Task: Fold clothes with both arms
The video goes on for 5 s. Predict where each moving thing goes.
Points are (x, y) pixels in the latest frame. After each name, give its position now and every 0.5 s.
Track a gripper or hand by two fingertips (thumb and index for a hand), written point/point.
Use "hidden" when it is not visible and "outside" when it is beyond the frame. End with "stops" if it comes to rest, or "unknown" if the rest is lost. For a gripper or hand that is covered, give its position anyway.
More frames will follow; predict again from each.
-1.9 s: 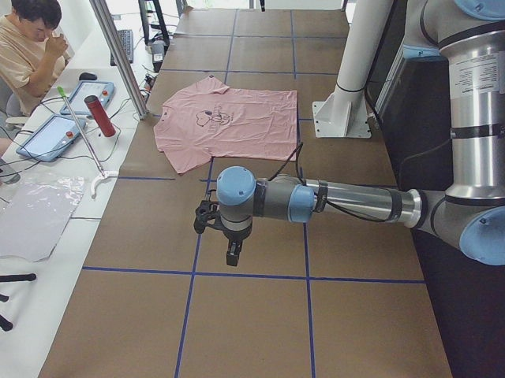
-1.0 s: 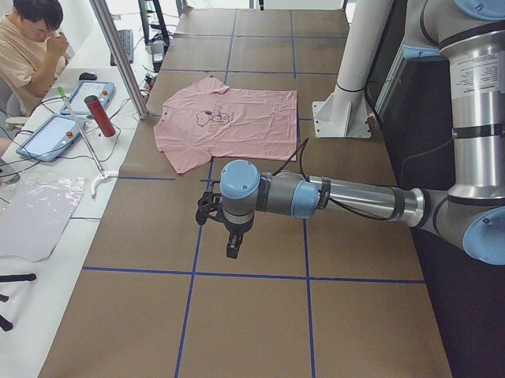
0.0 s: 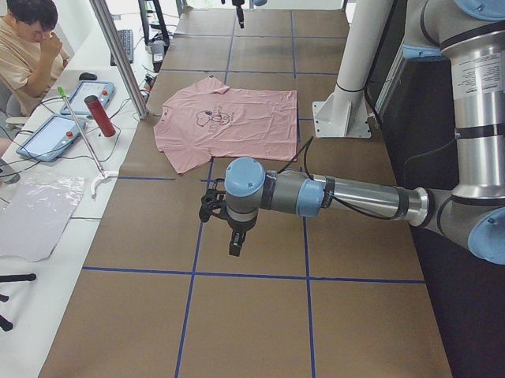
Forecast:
human hand on the left: (47, 35)/(54, 33) (27, 26)/(34, 24) (8, 17)/(14, 15) (33, 43)/(38, 45) (49, 64)/(55, 68) (52, 70)/(58, 73) (50, 69)/(57, 71) (49, 67)/(55, 70) stops
human hand on the right: (63, 59)/(66, 64) (62, 62)/(66, 67) (60, 65)/(65, 70) (58, 67)/(62, 72) (55, 67)/(60, 71) stops
robot's left gripper: (237, 250)/(245, 223) (245, 246)/(253, 220) (245, 245)/(253, 219) (245, 246)/(253, 219) (245, 246)/(253, 219) (245, 245)/(253, 219) (245, 245)/(253, 218) (245, 245)/(253, 218) (244, 244)/(253, 217) (243, 236)/(251, 209) (225, 222)/(235, 196)
robot's right gripper: (242, 30)/(241, 26) (223, 55)/(226, 49) (213, 69)/(217, 63) (210, 78)/(214, 72) (210, 80)/(213, 75) (210, 79)/(213, 75) (210, 78)/(210, 78) (205, 86)/(205, 85) (201, 96)/(201, 96) (200, 98)/(202, 96) (199, 93)/(204, 85)

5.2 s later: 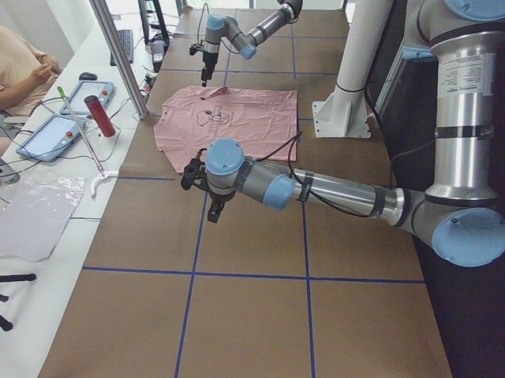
robot's left gripper: (216, 215)/(226, 191) (200, 187)/(207, 166) (190, 175)/(196, 157) (185, 173)/(190, 157) (180, 175)/(185, 163) (177, 177)/(181, 167) (178, 167)/(178, 166) (185, 140)/(185, 140) (191, 134)/(191, 133) (184, 136)/(184, 135) (184, 131)/(184, 130)
robot's right gripper: (205, 88)/(210, 81) (227, 72)/(231, 67) (235, 66)/(238, 62) (237, 65)/(240, 61) (238, 64)/(241, 59) (239, 64)/(242, 60) (239, 65)/(242, 61) (239, 67)/(242, 63) stops

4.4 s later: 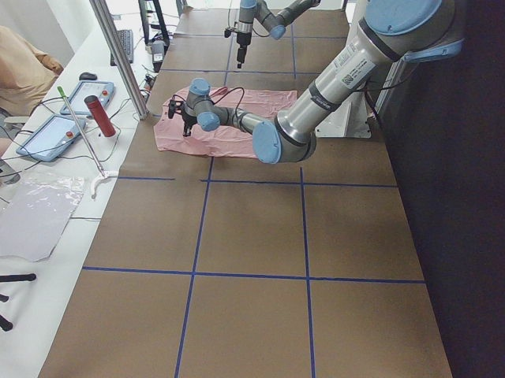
human hand on the left: outside outside outside outside outside (6, 19)/(12, 21) (6, 19)/(12, 21) (23, 36)/(29, 38) (48, 59)/(54, 62) (51, 61)/(57, 64) (53, 64)/(60, 66)
robot's left gripper: (186, 136)/(186, 136) (183, 131)/(183, 131) (186, 132)/(185, 132) (188, 130)/(187, 121) (208, 130)/(206, 117) (217, 135)/(216, 122) (217, 136)/(217, 122) (217, 136)/(216, 122) (217, 136)/(216, 122) (218, 139)/(217, 125) (248, 151)/(246, 136)
robot's right gripper: (239, 69)/(242, 65) (239, 70)/(242, 65) (239, 70)/(242, 65) (239, 70)/(242, 66) (252, 80)/(256, 76) (287, 96)/(293, 92) (296, 97)/(303, 93) (295, 96)/(300, 92) (293, 94)/(297, 91) (294, 91)/(294, 91) (294, 90)/(294, 90)

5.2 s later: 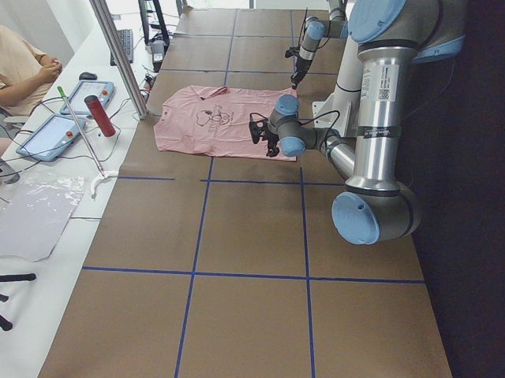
pink printed T-shirt: (226, 123) (226, 123) (226, 123) (226, 123) (226, 123) (227, 122) (227, 121) (232, 120) (237, 119) (233, 119) (221, 120)
robot's left gripper: (267, 155)/(263, 141) (294, 163)/(288, 150) (295, 163)/(290, 151) (295, 162)/(291, 152) (293, 159)/(292, 157) (293, 156)/(293, 156) (295, 152)/(295, 152) (311, 135)/(311, 135) (313, 126)/(313, 126) (276, 122)/(276, 122) (227, 126)/(227, 126)
robot's right gripper: (294, 90)/(294, 89) (294, 89)/(294, 89) (293, 89)/(294, 89) (293, 89)/(294, 89) (293, 89)/(294, 89) (293, 89)/(294, 89) (294, 86)/(294, 86) (299, 75)/(299, 75) (298, 67)/(298, 67) (270, 68)/(270, 68) (235, 69)/(235, 69)

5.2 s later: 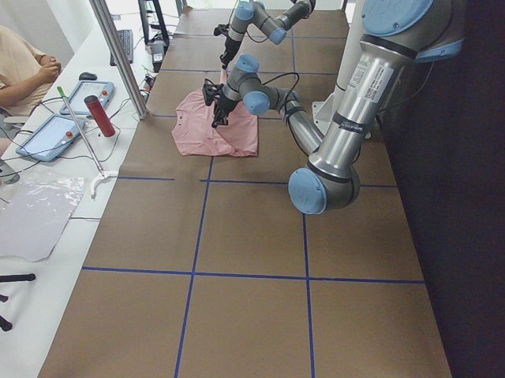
robot's left gripper: (214, 127)/(214, 127) (188, 142)/(188, 142) (183, 150)/(183, 149) (183, 147)/(183, 147) (185, 149)/(185, 149) (186, 153)/(186, 146) stops
robot's right gripper: (224, 70)/(224, 70) (202, 77)/(202, 77) (199, 85)/(200, 85) (200, 87)/(200, 87) (200, 87)/(200, 87) (197, 84)/(198, 84) (198, 83)/(198, 82) (200, 81)/(205, 76) (226, 77)/(234, 71) (242, 84)/(250, 79) (241, 88)/(248, 84)

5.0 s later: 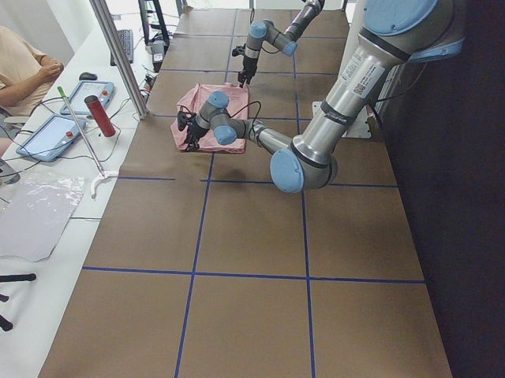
pink printed T-shirt: (211, 119) (211, 119) (228, 112) (254, 100) (261, 100) (268, 101) stops
robot's left gripper: (187, 152)/(186, 144) (187, 152)/(186, 144) (187, 152)/(187, 144) (196, 145)/(196, 136) (222, 135)/(220, 124) (262, 131)/(259, 121) (270, 137)/(266, 129) (267, 136)/(264, 129) (262, 134)/(262, 134) (254, 133)/(254, 133) (253, 134)/(253, 133)
robot's right gripper: (241, 88)/(248, 84) (244, 87)/(245, 87) (256, 77)/(256, 77) (296, 71)/(296, 71) (319, 72)/(321, 69) (299, 65)/(306, 60) (290, 64)/(298, 60) stops

